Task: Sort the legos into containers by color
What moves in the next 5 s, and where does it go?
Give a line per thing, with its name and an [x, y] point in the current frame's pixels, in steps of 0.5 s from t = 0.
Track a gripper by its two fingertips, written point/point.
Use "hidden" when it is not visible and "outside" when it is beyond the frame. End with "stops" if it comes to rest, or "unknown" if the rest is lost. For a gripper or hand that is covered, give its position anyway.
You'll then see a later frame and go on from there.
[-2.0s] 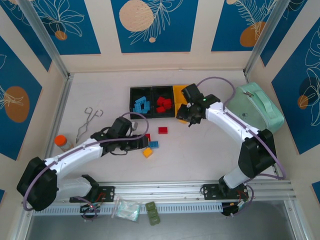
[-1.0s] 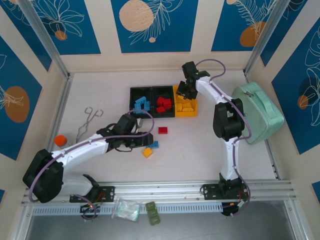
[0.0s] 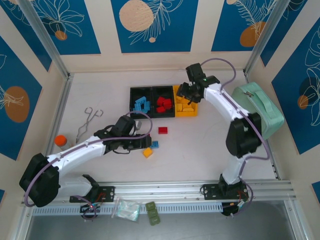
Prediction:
robot's left gripper: [141, 145]/[151, 143] [140, 151]/[151, 151] [144, 151]/[154, 153] [146, 154]/[151, 156] [145, 153]/[149, 154] [155, 138]/[160, 139] [175, 123]/[179, 124] [186, 109]/[190, 111] [184, 105]/[189, 107] [182, 101]/[191, 103] [175, 103]/[185, 106]
robot's right gripper: [181, 95]/[190, 98] [182, 121]/[192, 123] [187, 142]/[197, 145] [186, 142]/[195, 145] [185, 143]/[194, 146] [186, 140]/[195, 143] [197, 139]/[205, 144] [199, 143]/[207, 149] [200, 144]/[208, 150] [200, 144]/[208, 150] [197, 145]/[205, 150]

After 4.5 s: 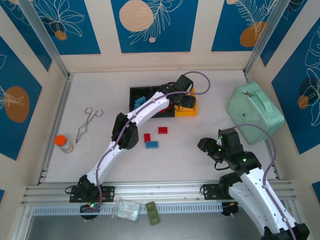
red lego brick: [163, 130] [163, 130] [163, 130] [163, 130] [163, 130] [163, 130] [163, 130] hidden hidden [163, 94] hidden
robot's left gripper: [182, 101]/[191, 103] [175, 103]/[185, 106] [155, 121]/[165, 124] [134, 140]/[145, 141] [125, 150]/[136, 149] [125, 152]/[135, 151] [126, 152]/[136, 150] stops
robot's right gripper: [200, 144]/[208, 150] [197, 145]/[205, 150] [187, 143]/[196, 147] [172, 136]/[184, 138] [158, 129]/[171, 129] [159, 131]/[170, 130] [161, 130]/[168, 130] [160, 115]/[168, 115] [159, 95]/[166, 96] [160, 91]/[168, 91] [160, 92]/[171, 92]

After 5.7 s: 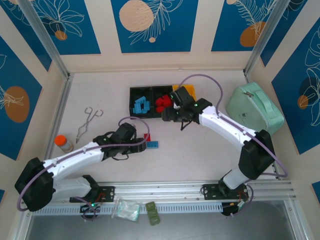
red lego brick: [147, 137] hidden hidden hidden hidden hidden hidden hidden [168, 109] stops
robot's left gripper: [133, 147]/[143, 145] [141, 139]/[152, 138] [142, 137]/[151, 137] [144, 136]/[149, 136] [154, 115]/[159, 115] [162, 107]/[166, 108] [163, 105]/[171, 106] [159, 105]/[168, 106] [146, 120]/[156, 121] [142, 140]/[157, 140] [144, 145]/[159, 145]
robot's right gripper: [166, 116]/[177, 116] [176, 141]/[185, 141] [175, 146]/[185, 146] [174, 147]/[184, 147] [175, 145]/[184, 146] [179, 146]/[188, 147] [183, 146]/[192, 148] [181, 147]/[190, 149] [172, 145]/[184, 146] [173, 145]/[185, 146] [175, 148]/[187, 149]

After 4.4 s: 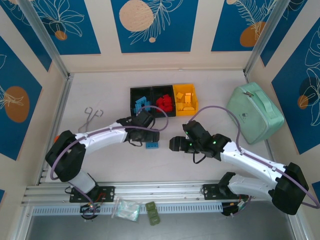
blue lego brick: [152, 145] hidden hidden hidden hidden hidden [143, 97] stops
robot's left gripper: [142, 137]/[156, 137] [144, 145]/[159, 146] [145, 144]/[156, 145] [141, 134]/[151, 134] [136, 111]/[147, 111] [138, 100]/[148, 99] [137, 95]/[148, 94] [133, 98]/[146, 97] [122, 113]/[137, 112] [102, 124]/[121, 123] [83, 122]/[102, 119]
robot's right gripper: [172, 145]/[184, 145] [175, 148]/[187, 149] [175, 148]/[187, 150] [173, 148]/[184, 149] [167, 142]/[179, 143] [167, 142]/[179, 143] [169, 143]/[180, 144] [168, 143]/[180, 144] [170, 138]/[182, 138] [178, 123]/[196, 124] [203, 113]/[222, 114]

